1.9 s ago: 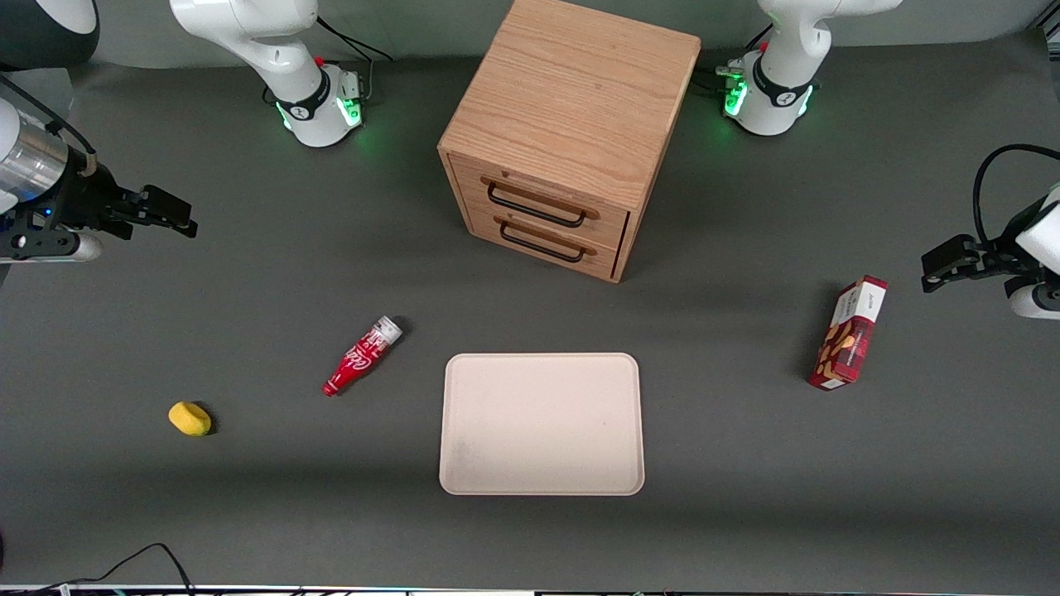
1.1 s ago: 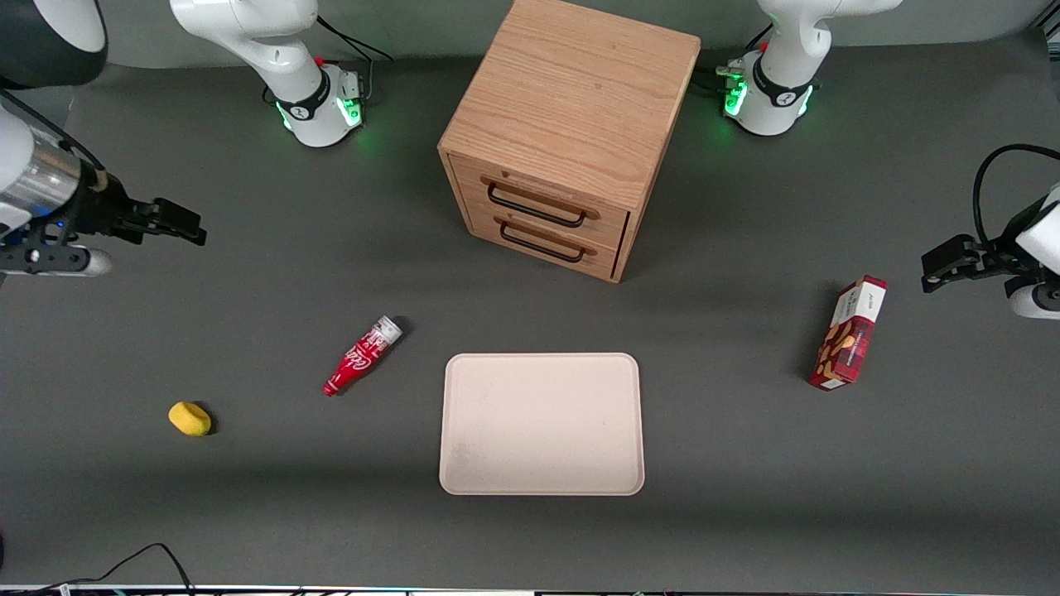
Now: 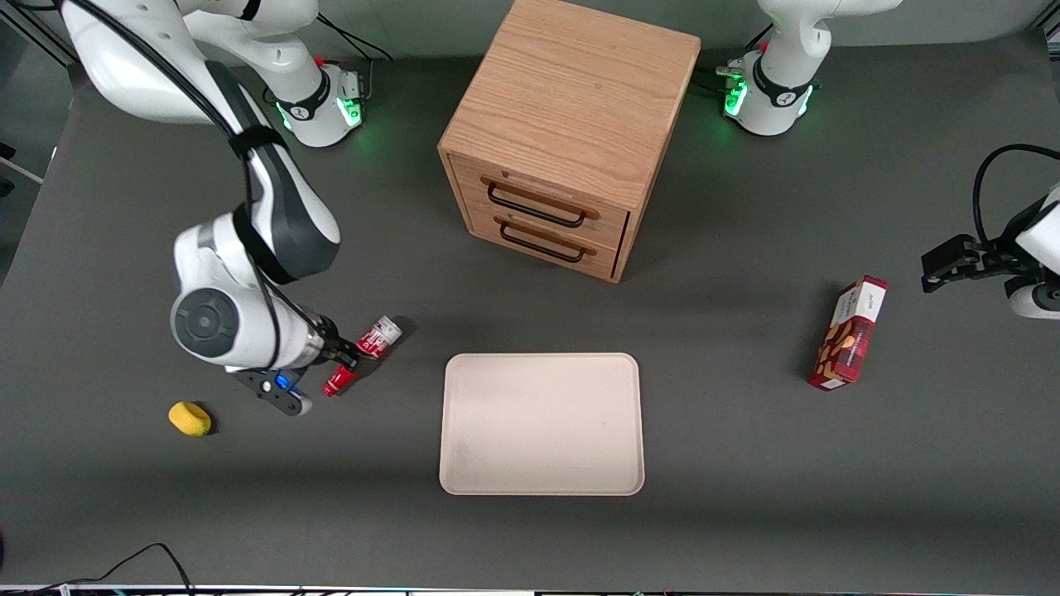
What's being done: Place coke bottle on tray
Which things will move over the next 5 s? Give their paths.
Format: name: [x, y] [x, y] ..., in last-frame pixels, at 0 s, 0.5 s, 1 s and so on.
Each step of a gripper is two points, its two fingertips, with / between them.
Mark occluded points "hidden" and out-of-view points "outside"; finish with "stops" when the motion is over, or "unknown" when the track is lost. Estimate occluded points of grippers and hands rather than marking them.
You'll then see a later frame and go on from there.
red coke bottle: [363, 354] [363, 354] [363, 354] [363, 354] [363, 354] [363, 354] [363, 354] [354, 352] [336, 345] [318, 337] [299, 329]
gripper: [329, 332]/[370, 360] [349, 342]/[382, 373] [352, 340]/[381, 369] [354, 337]/[381, 367] [353, 337]/[379, 368] [356, 340]/[377, 366] [360, 345]/[374, 363] [358, 346]/[372, 364] [325, 325]/[341, 346] [291, 296]/[311, 320] [278, 295]/[301, 318]

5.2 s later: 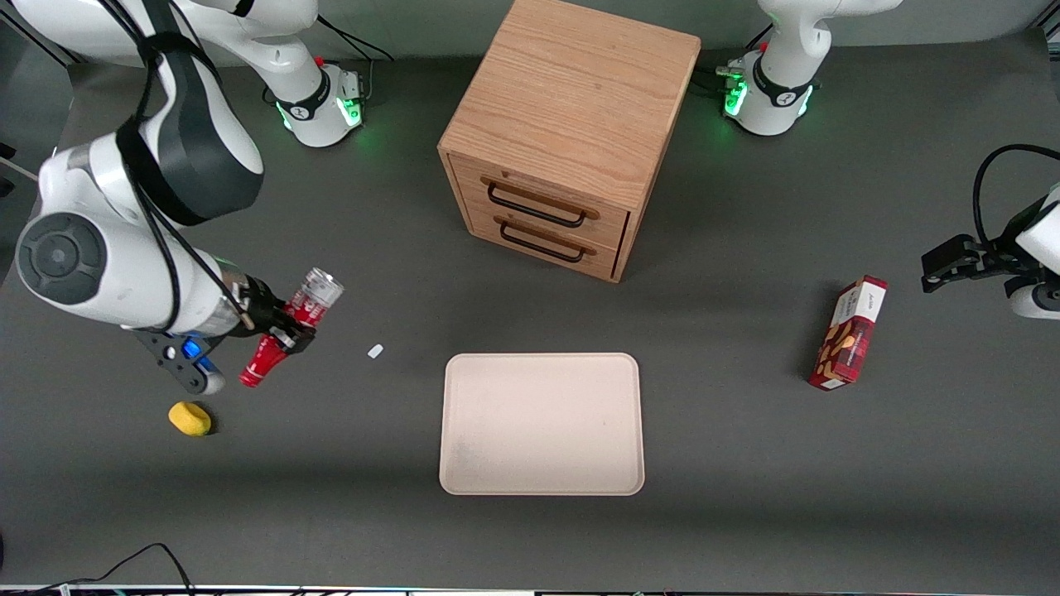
red coke bottle: [291, 326] [375, 362] [421, 397] [448, 410] [461, 414] [462, 414] [465, 414] [471, 414] stops
gripper: [288, 310]/[312, 333] [363, 348]/[390, 364] [413, 391]/[442, 394] [433, 402]/[460, 404] [448, 409]/[474, 410] [449, 409]/[475, 411] [447, 410]/[476, 411] [439, 410]/[483, 412] [439, 410]/[483, 412] [438, 411]/[482, 413] [429, 406]/[475, 408]

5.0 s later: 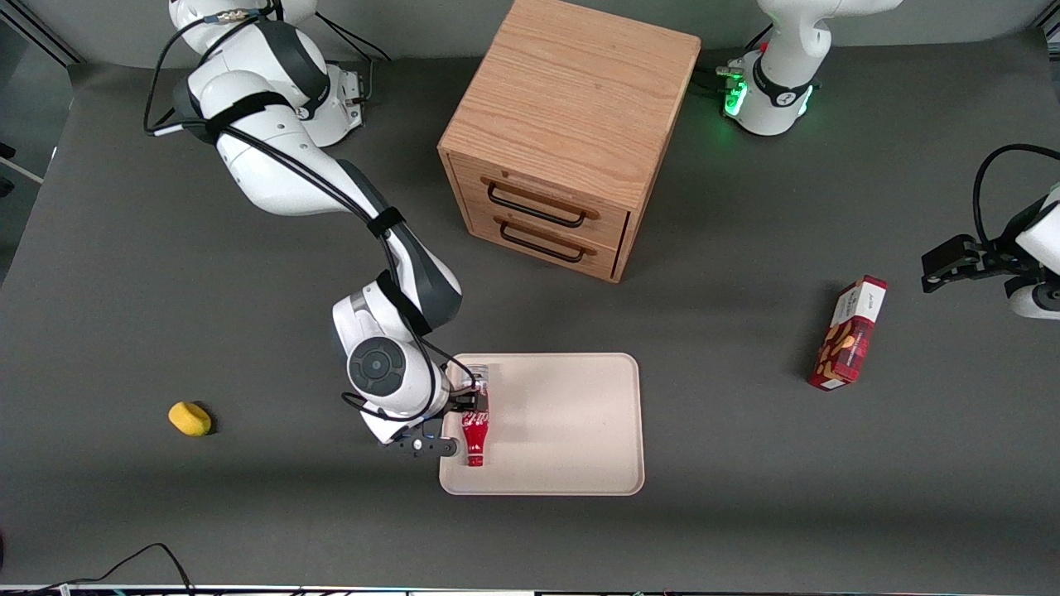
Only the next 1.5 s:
gripper: [429, 406]/[475, 408] [406, 385]/[454, 388] [341, 333]/[392, 336] [272, 281]/[326, 286]

